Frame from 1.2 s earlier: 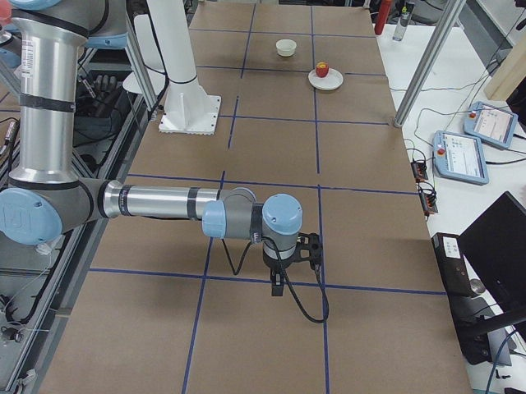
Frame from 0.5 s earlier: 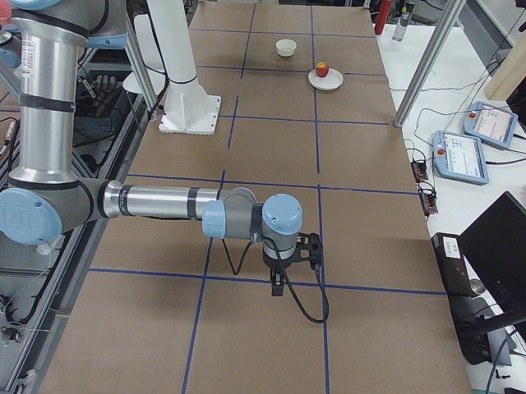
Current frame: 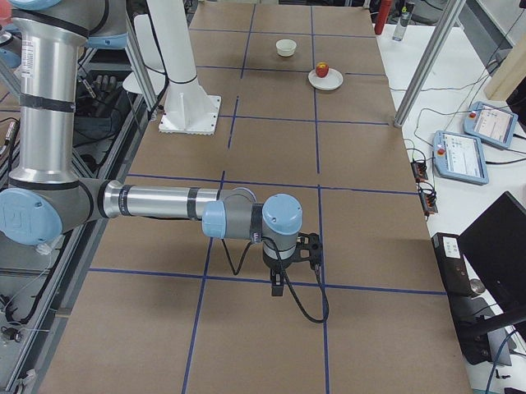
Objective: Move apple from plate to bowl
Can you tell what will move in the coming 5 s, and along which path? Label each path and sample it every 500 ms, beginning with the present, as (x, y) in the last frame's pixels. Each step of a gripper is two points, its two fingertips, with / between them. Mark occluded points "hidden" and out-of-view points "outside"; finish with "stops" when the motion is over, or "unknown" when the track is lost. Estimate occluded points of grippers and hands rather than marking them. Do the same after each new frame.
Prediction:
red and yellow apple: (322, 70) (322, 70) (322, 70) (322, 70) (322, 70) (323, 69) (325, 61) (327, 54) (321, 40) (304, 18) (296, 22)
robot's left gripper: outside (312, 11)/(313, 17) (318, 43)/(320, 50) (325, 58)/(328, 66) (322, 65)/(325, 74) (320, 68)/(323, 77) (320, 70)/(323, 78) (325, 65)/(328, 71) (322, 36)/(324, 42) (302, 16)/(301, 23) (294, 20)/(294, 26)

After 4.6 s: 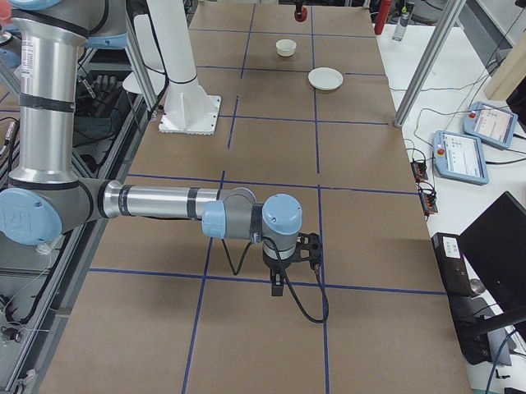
red and yellow apple: (301, 14) (295, 24) (289, 34) (287, 39) (286, 43) stops
robot's left gripper: (299, 16)/(298, 22) (294, 23)/(294, 28) (288, 37)/(289, 42) (286, 42)/(287, 48) (284, 45)/(285, 50) (284, 43)/(285, 50) (284, 42)/(285, 49) (291, 22)/(289, 30) outside/(288, 5) outside outside

